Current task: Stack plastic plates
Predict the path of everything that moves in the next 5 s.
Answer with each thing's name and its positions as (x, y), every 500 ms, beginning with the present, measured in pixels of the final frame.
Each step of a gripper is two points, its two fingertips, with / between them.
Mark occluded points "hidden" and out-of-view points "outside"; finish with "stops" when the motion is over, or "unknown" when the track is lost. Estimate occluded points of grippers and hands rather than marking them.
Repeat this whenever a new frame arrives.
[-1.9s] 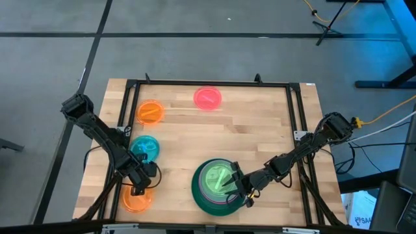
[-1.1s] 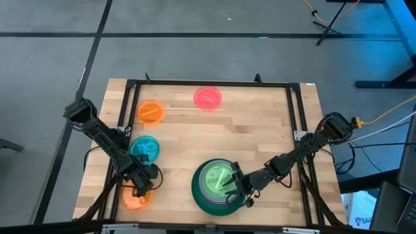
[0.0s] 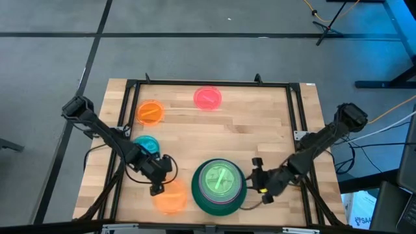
orange plastic plate: (170, 197) (198, 185) (211, 180) (216, 181) (219, 179) stops
teal plastic plate: (144, 150) (144, 150) (144, 150) (144, 150) (144, 150) (144, 150) (144, 150) (144, 150) (144, 150) (146, 147) (151, 142)
robot's left gripper: (166, 180)/(166, 180) (190, 169)/(190, 169) (209, 166)/(209, 166) (209, 166)/(209, 166) (208, 163)/(208, 167) (194, 167)/(194, 171) (167, 161)/(169, 164) (156, 157)/(158, 159) (156, 157)/(158, 160) (156, 156)/(157, 158) (158, 156)/(158, 156)
robot's right gripper: (247, 187)/(245, 180) (249, 184)/(248, 177) (248, 182)/(248, 175) (248, 181)/(247, 174) (247, 180)/(247, 174) stops

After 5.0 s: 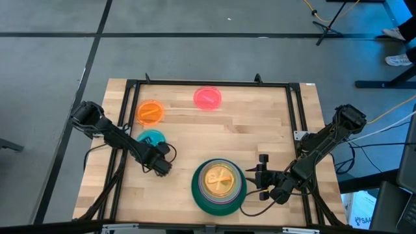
teal plastic plate: (151, 142) (174, 151) (196, 160) (209, 166) (215, 174) (216, 175) stops
robot's left gripper: (158, 156)/(158, 156) (173, 162)/(173, 162) (191, 173)/(191, 173) (200, 178)/(200, 179) (207, 186)/(206, 186) (208, 184)/(208, 187) (192, 168)/(192, 174) (167, 141)/(170, 146) (155, 131)/(158, 135) (155, 125)/(158, 129) (153, 120)/(155, 124)

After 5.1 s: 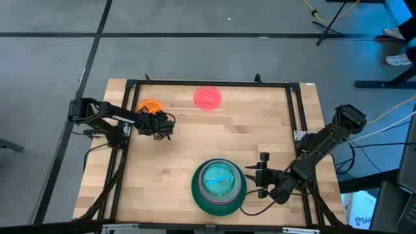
orange plastic plate: (150, 110) (153, 109) (176, 134) (200, 159) (216, 175) (217, 177) stops
robot's left gripper: (152, 120)/(155, 123) (158, 121)/(159, 121) (179, 128)/(179, 128) (199, 166)/(199, 166) (205, 186)/(204, 186) (206, 182)/(205, 186) (202, 159)/(202, 165) (200, 124)/(201, 130) (199, 113)/(198, 118) (200, 108)/(199, 113) (202, 105)/(201, 110)
robot's right gripper: (245, 175)/(246, 168) (246, 174)/(247, 168) (247, 175)/(247, 168) (247, 175)/(247, 168) (247, 175)/(247, 169) (247, 175)/(247, 169) (245, 174)/(246, 164) (245, 174)/(246, 162) (246, 167)/(247, 157) (242, 154)/(244, 145) (240, 141)/(244, 132)

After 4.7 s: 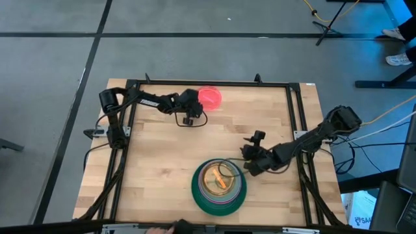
pink plastic plate: (207, 98) (207, 96) (207, 94) (216, 107) (218, 156) (218, 171) (217, 176) stops
robot's left gripper: (201, 106)/(200, 111) (202, 106)/(202, 109) (203, 106)/(203, 106) (212, 115)/(212, 115) (210, 168)/(210, 168) (208, 186)/(208, 186) (208, 187)/(206, 190) (199, 190)/(197, 194) (193, 160)/(191, 164) (181, 133)/(181, 136) (172, 122)/(172, 122)
robot's right gripper: (241, 148)/(244, 139) (240, 140)/(244, 131) (235, 142)/(239, 134) (233, 157)/(237, 148) (241, 181)/(243, 171) (242, 187)/(244, 177) (241, 185)/(243, 176) (237, 180)/(239, 171) (234, 158)/(236, 148) (232, 140)/(232, 139) (243, 127)/(243, 127)

